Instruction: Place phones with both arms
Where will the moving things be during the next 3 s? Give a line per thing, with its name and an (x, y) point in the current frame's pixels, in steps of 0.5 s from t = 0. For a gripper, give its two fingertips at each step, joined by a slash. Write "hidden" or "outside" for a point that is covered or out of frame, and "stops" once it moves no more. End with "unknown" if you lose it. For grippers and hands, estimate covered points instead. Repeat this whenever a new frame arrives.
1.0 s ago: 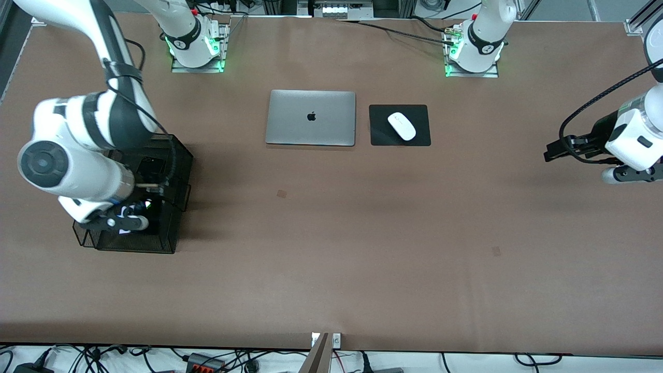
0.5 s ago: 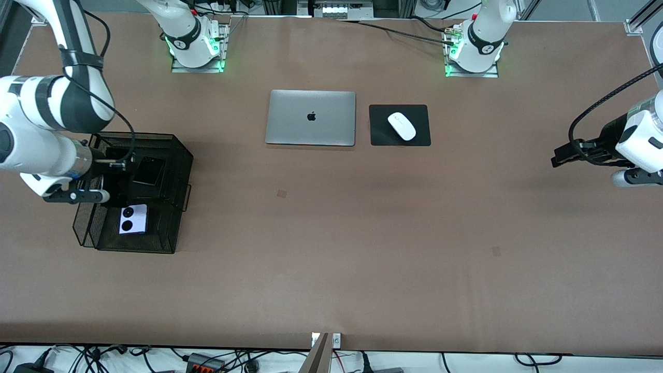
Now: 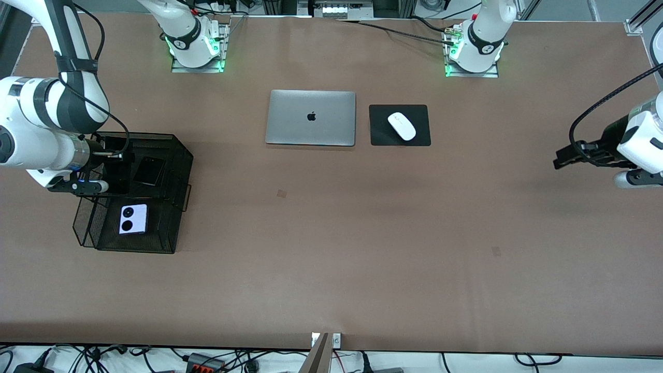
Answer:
robot's left gripper: (556, 166)/(593, 164) (565, 176)/(605, 172) (565, 176)/(604, 172) (558, 173)/(595, 170) (558, 165)/(594, 163) stops
robot's right gripper: (106, 159)/(131, 159) (100, 159)/(125, 160) (94, 161)/(124, 162) (69, 170)/(104, 171) (46, 180)/(87, 180) (42, 180)/(82, 181) (40, 175)/(83, 174)

